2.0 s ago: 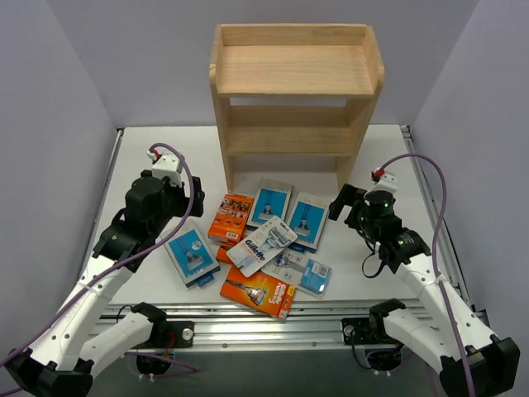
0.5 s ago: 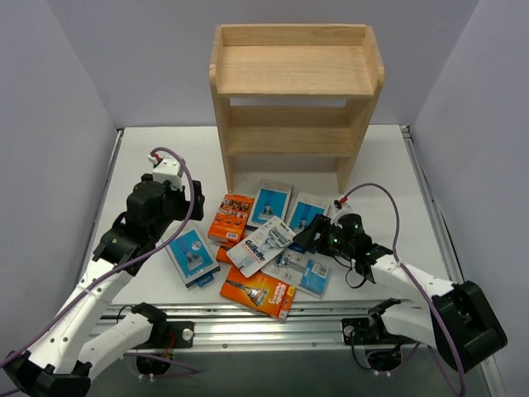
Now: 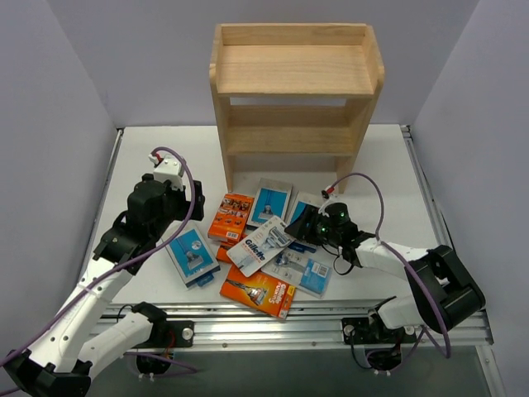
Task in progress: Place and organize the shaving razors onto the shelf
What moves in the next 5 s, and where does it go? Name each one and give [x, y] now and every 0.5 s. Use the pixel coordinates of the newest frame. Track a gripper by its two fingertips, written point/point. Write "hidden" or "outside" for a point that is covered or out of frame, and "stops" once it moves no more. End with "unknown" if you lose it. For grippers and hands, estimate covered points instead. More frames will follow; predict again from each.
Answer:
white Gillette razor pack: [261, 246] [257, 246] [264, 241] [272, 239] [268, 249] [266, 254] [261, 244] [245, 224] [229, 216] [214, 213] hidden
robot's left gripper: [174, 193]/[204, 197] [173, 193]/[204, 198] [182, 194]/[211, 201] [213, 200]/[236, 215] [233, 211]/[249, 233] [250, 224]/[260, 244] [255, 236]/[256, 237] [236, 215]/[237, 216] [208, 205]/[209, 206] [201, 204]/[202, 205] [197, 207]/[218, 216]
robot's right gripper: [286, 230]/[295, 233] [286, 230]/[286, 230] [287, 217]/[287, 217] [284, 215]/[284, 215] [280, 224]/[280, 224] [276, 228]/[276, 228] [276, 224]/[277, 223] [286, 206]/[300, 201] [283, 207]/[292, 207] [263, 218]/[272, 218] [283, 227]/[299, 232]

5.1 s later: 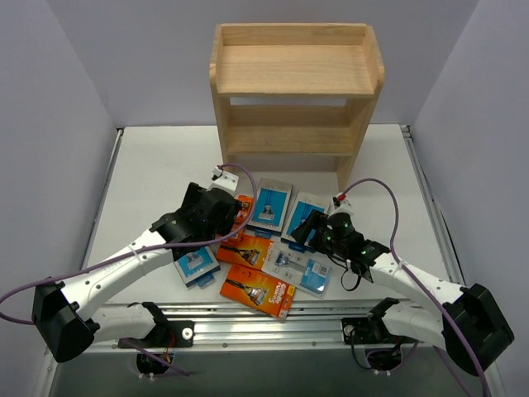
robot's left gripper: [193, 207]/[222, 218] [197, 207]/[225, 218] [170, 196]/[203, 201] [162, 195]/[196, 197] [164, 195]/[197, 198] [166, 195]/[199, 199] [168, 195]/[200, 199] [169, 195]/[201, 200] [169, 195]/[202, 200] [171, 196]/[203, 201] [174, 196]/[206, 202]
robot's right gripper: [292, 234]/[307, 240] [295, 242]/[302, 244] [235, 272]/[243, 271] [203, 281]/[209, 282] [198, 285]/[205, 286] [197, 282]/[204, 284] [197, 280]/[204, 282] [196, 280]/[204, 282] [194, 282]/[204, 284] [199, 281]/[205, 283] [204, 276]/[204, 277]

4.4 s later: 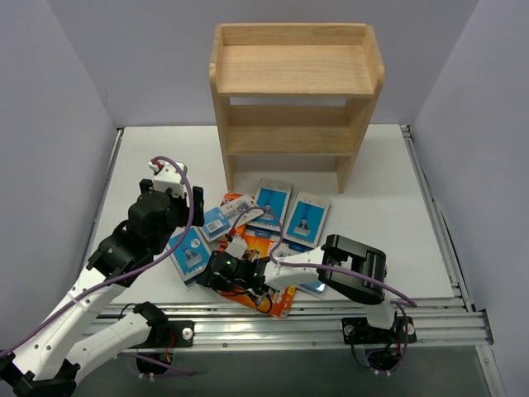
blue Harry's razor box: [190, 251] [188, 251] [188, 249] [196, 236] [206, 221] [229, 197] [240, 186] [242, 186] [245, 188] [246, 190] [240, 193]
robot's left gripper: [170, 196]/[203, 200] [173, 196]/[205, 201] [173, 196]/[205, 201] [139, 198]/[175, 196] [131, 200]/[167, 195] [132, 200]/[167, 195] [192, 198]/[220, 213] [229, 208]/[250, 234] [238, 193]/[265, 210] [227, 194]/[240, 199] [218, 189]/[228, 196]
robot's right gripper: [199, 282]/[205, 283] [203, 278]/[205, 279] [205, 268]/[205, 268] [202, 224]/[202, 224] [209, 210]/[209, 210] [231, 172]/[231, 172] [243, 165]/[243, 165] [244, 165]/[244, 165] [247, 170]/[247, 170] [274, 171]/[274, 171] [278, 160]/[290, 169]

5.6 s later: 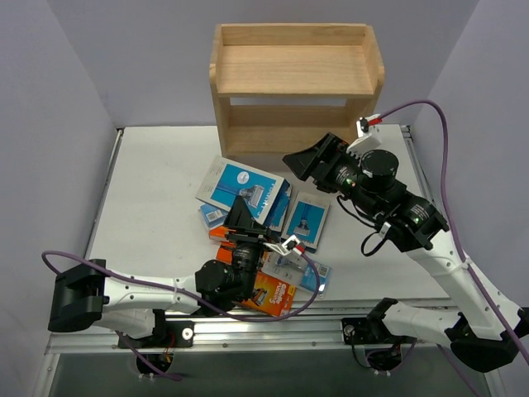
blue Harry's razor box: [243, 189] [245, 190] [247, 192] [245, 194] [243, 196] [259, 180] [282, 137] [306, 105] [321, 91] [336, 77] [347, 75]
robot's left gripper: [239, 196]/[246, 202] [240, 197]/[246, 203] [242, 196]/[247, 201] [239, 196]/[245, 201] [233, 193]/[247, 208] [227, 200]/[244, 218] [206, 199]/[234, 218] stops
robot's right gripper: [285, 157]/[302, 165] [272, 177]/[286, 181] [270, 186]/[278, 188] [265, 189]/[271, 191] [268, 190]/[272, 193] [285, 176]/[288, 180] [313, 133]/[315, 138] [340, 104]/[341, 111] [354, 77]/[355, 85] [364, 76]/[364, 85] [369, 85]/[367, 93]

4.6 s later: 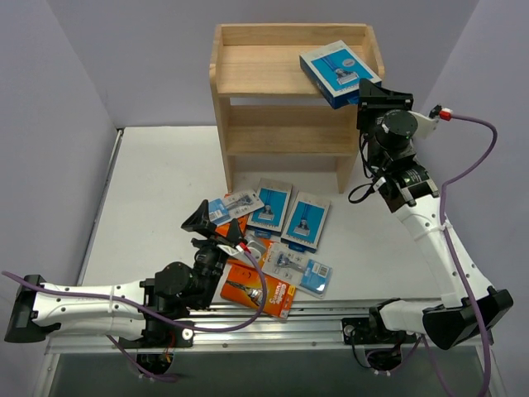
blue Harry's razor box: [340, 74] [350, 75] [345, 73] [344, 73] [344, 73] [342, 69] [341, 67] [341, 65] [341, 66] [345, 65] [348, 63]
robot's left gripper: [207, 200]/[235, 218] [208, 201]/[237, 219] [211, 202]/[239, 221] [213, 203]/[240, 222] [216, 203]/[241, 222] [216, 203]/[241, 222] [216, 204]/[241, 223] [217, 204]/[241, 223] [218, 204]/[242, 224] [220, 205]/[243, 224] [223, 206]/[245, 225]
robot's right gripper: [363, 80]/[362, 89] [369, 86]/[367, 94] [358, 82]/[356, 98] [365, 77]/[364, 103] [369, 83]/[370, 106] [359, 88]/[359, 97] [354, 91]/[354, 92] [354, 91]/[354, 91] [351, 92]/[351, 92] [356, 90]/[356, 90] [361, 86]/[361, 86]

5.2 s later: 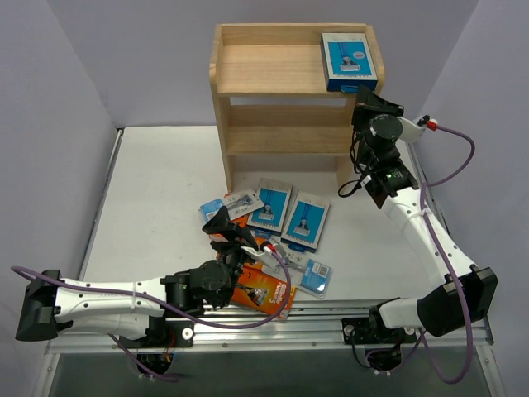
robot's left gripper: [225, 207]/[247, 226] [226, 207]/[247, 226] [226, 207]/[247, 226] [226, 207]/[247, 226] [223, 203]/[245, 223] [199, 191]/[228, 206] [184, 176]/[215, 186] [192, 182]/[221, 194] stops
robot's right gripper: [362, 85]/[362, 85] [363, 84]/[363, 84] [365, 80]/[364, 85] [371, 76]/[366, 92] [379, 109]/[376, 128] [332, 190]/[341, 202] [319, 229]/[332, 239] [315, 239]/[328, 248] [310, 235]/[318, 239] [302, 242]/[305, 244] [298, 249]/[303, 252]

